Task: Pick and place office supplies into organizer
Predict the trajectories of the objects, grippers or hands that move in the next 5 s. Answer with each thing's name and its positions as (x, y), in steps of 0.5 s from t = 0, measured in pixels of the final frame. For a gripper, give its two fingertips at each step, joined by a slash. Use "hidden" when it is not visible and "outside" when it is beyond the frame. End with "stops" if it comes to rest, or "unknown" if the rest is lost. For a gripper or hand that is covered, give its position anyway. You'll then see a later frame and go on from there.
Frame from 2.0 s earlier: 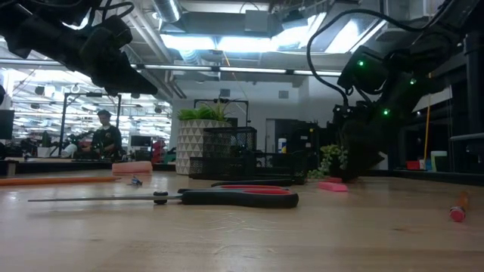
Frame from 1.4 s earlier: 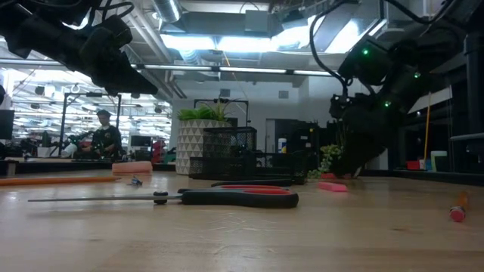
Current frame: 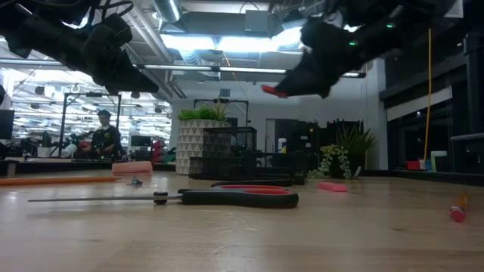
red eraser: (274, 91) (255, 108) (237, 124) (219, 140) (220, 146) (222, 153) (222, 153) (228, 172) stops
robot's left gripper: (158, 90)/(158, 90) (160, 85)/(160, 85) (161, 84)/(161, 84) (161, 84)/(161, 84) (161, 84)/(161, 84) (161, 84)/(161, 84) (161, 84)/(161, 84) (161, 84)/(161, 84) (161, 84)/(161, 84) (161, 80)/(161, 80) (158, 67)/(158, 67)
robot's right gripper: (275, 92)/(276, 95) (229, 104)/(232, 106) (225, 119)/(228, 119) (224, 144)/(228, 142) (226, 150)/(230, 148) (225, 157)/(230, 155) (225, 156)/(229, 155) (224, 155)/(232, 152) (205, 134)/(213, 131) (227, 93)/(227, 93) (257, 89)/(257, 89)

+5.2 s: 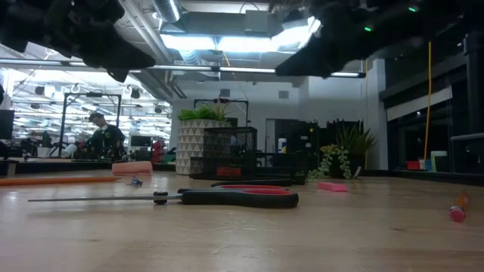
pink stapler: (132, 168) (132, 168) (132, 168) (132, 168) (132, 168) (132, 168) (132, 168) (131, 169) (129, 169) (127, 170) (130, 157)
robot's left gripper: (154, 62)/(154, 62) (176, 68)/(176, 68) (166, 79)/(166, 78) (158, 104)/(160, 105) (145, 134)/(148, 138) (139, 143)/(142, 145) (133, 157)/(136, 158) (134, 170)/(137, 172) (135, 170)/(136, 171) (129, 170)/(130, 171) (130, 171)/(130, 171)
robot's right gripper: (276, 75)/(276, 75) (308, 54)/(308, 55) (315, 63)/(314, 63) (313, 67)/(313, 67) (312, 72)/(312, 72) stops

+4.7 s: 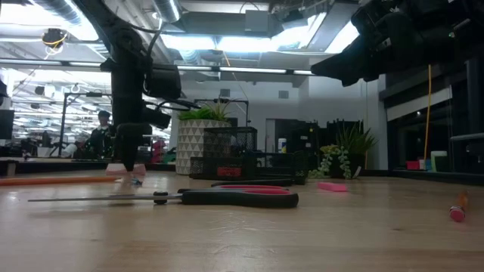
pink stapler: (126, 170) (133, 148) (140, 126) (156, 107) (189, 94) (233, 85) (264, 98) (269, 131) (274, 141) (272, 156) (270, 164)
robot's left gripper: (129, 171)/(130, 171) (131, 170)/(131, 170) (140, 130)/(140, 130) (147, 96)/(147, 96) (180, 89)/(180, 89) (229, 75)/(229, 75) (262, 89)/(262, 89) (266, 124)/(266, 124) (272, 128)/(272, 128) (270, 144)/(270, 144) (269, 155)/(269, 155)
robot's right gripper: (312, 72)/(311, 72) (312, 72)/(311, 72) (312, 72)/(311, 72) (310, 70)/(310, 70) (320, 55)/(320, 55) (324, 54)/(324, 55) (324, 57)/(324, 57) (325, 63)/(325, 63) (326, 66)/(326, 66) stops

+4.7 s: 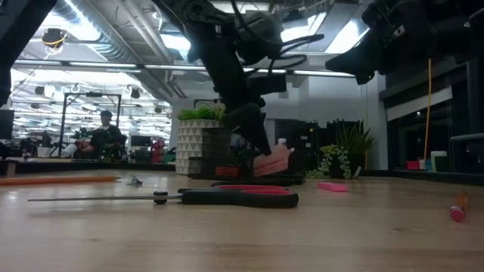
robot's left gripper: (268, 152)/(268, 152) (269, 155)/(269, 155) (270, 154)/(269, 155) (275, 134)/(274, 135) (258, 61)/(258, 61) (209, 30)/(209, 29) (185, 34)/(185, 34) (186, 38)/(186, 38) (186, 40)/(185, 40) (182, 58)/(182, 58) (186, 63)/(186, 63)
robot's right gripper: (326, 68)/(326, 68) (327, 69)/(327, 69) (327, 69)/(327, 69) (327, 70)/(327, 70) (330, 60)/(330, 60) (333, 70)/(333, 70) (367, 108)/(366, 108) (421, 147)/(421, 147) (449, 150)/(434, 150) (477, 173)/(439, 169) outside/(453, 203)

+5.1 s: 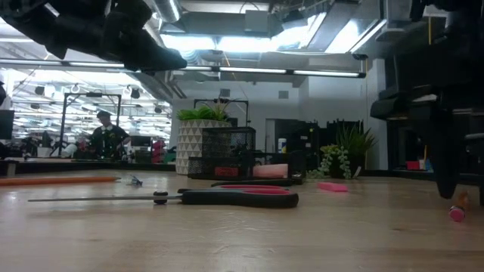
orange pencil: (460, 206) (460, 206) (460, 206) (457, 206) (453, 205) (446, 203) (437, 202) (430, 202) (430, 202) (409, 180) (360, 132)
robot's right gripper: outside/(452, 206) outside/(446, 214) (474, 222)/(444, 216) (461, 220)/(441, 216) (456, 220)/(437, 216) (451, 219)/(433, 215) (437, 216)/(433, 215) (432, 215)/(426, 213) (433, 215)/(426, 213) (416, 194)/(410, 193) (363, 139)/(359, 139)

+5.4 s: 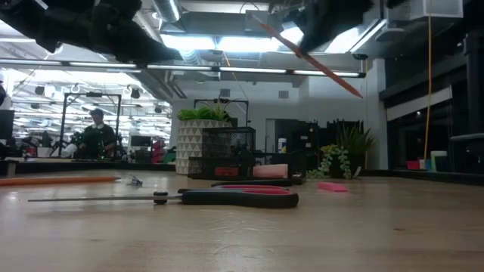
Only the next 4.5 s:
orange pencil: (307, 57) (282, 50) (257, 44) (250, 40) (246, 43) (240, 63) (231, 73) (224, 95) (228, 114) (229, 123)
robot's left gripper: (178, 55)/(177, 55) (166, 49)/(166, 49) (163, 52)/(163, 52) stops
robot's right gripper: (301, 57)/(299, 58) (250, 38)/(250, 39) (243, 39)/(243, 40) (248, 29)/(248, 30) (246, 35)/(246, 36) (238, 57)/(239, 57) (230, 66)/(231, 66) (222, 91)/(223, 91) (227, 112)/(227, 112) (228, 122)/(229, 122)

